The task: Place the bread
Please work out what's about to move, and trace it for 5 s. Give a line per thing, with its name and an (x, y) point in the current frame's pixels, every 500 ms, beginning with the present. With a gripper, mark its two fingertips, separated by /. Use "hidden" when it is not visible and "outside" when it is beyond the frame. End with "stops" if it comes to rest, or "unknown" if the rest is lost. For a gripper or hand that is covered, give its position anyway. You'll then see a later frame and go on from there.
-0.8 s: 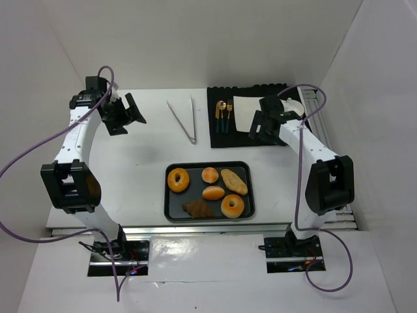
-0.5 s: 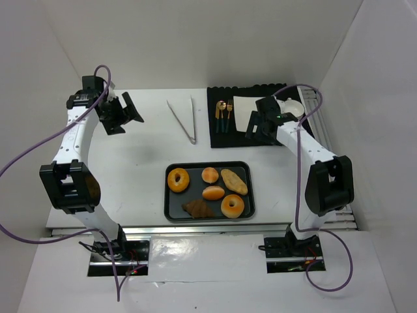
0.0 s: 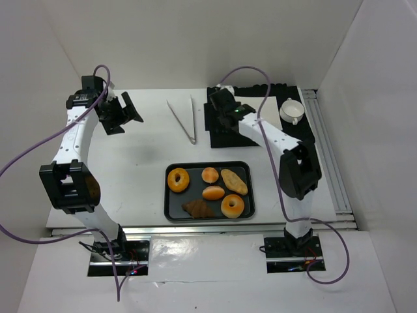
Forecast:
metal tongs: (186, 121) (186, 121) (186, 121) (186, 121) (196, 115) (229, 163) (255, 198) (255, 205) (253, 212) (254, 204) (253, 146)
smooth pale orange bagel: (233, 206) (233, 206) (233, 206) (233, 206) (233, 206) (233, 206) (233, 206) (233, 206) (233, 206) (232, 196) (240, 132)
robot's right gripper: (211, 126)/(231, 125) (185, 128)/(202, 122) (181, 133)/(198, 127) (182, 121)/(186, 120) (187, 111)/(189, 110) (226, 168)/(231, 167) (250, 199)/(258, 200) (248, 205)/(261, 209) (248, 214)/(261, 218) (253, 205)/(254, 205) (248, 146)/(250, 146)

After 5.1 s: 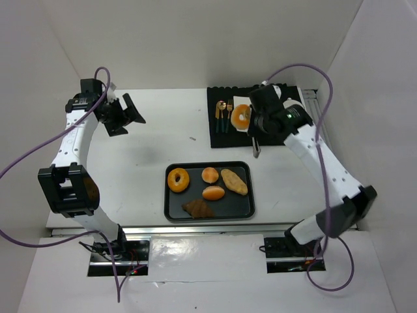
metal tongs: (253, 133) (257, 123) (255, 116) (207, 132) (201, 171) (202, 178) (204, 179) (224, 154) (273, 130) (285, 125) (286, 124)
smooth pale orange bagel: (242, 117) (251, 111) (255, 112) (255, 112) (255, 112) (255, 112) (255, 112) hidden (255, 112) stops
speckled golden bagel: (178, 180) (178, 180) (178, 180) (178, 180) (178, 180) (178, 180) (179, 179) (198, 151) (258, 122) (274, 118) (274, 119)
robot's right gripper: (252, 132)/(254, 133) (261, 115)/(262, 115) (256, 116)/(265, 117) (200, 138)/(209, 136) (199, 174)/(209, 172) (199, 181)/(210, 180) (202, 182)/(209, 181) (218, 161)/(223, 161) (279, 126)/(284, 127) (284, 127)/(289, 129) (281, 125)/(288, 128)

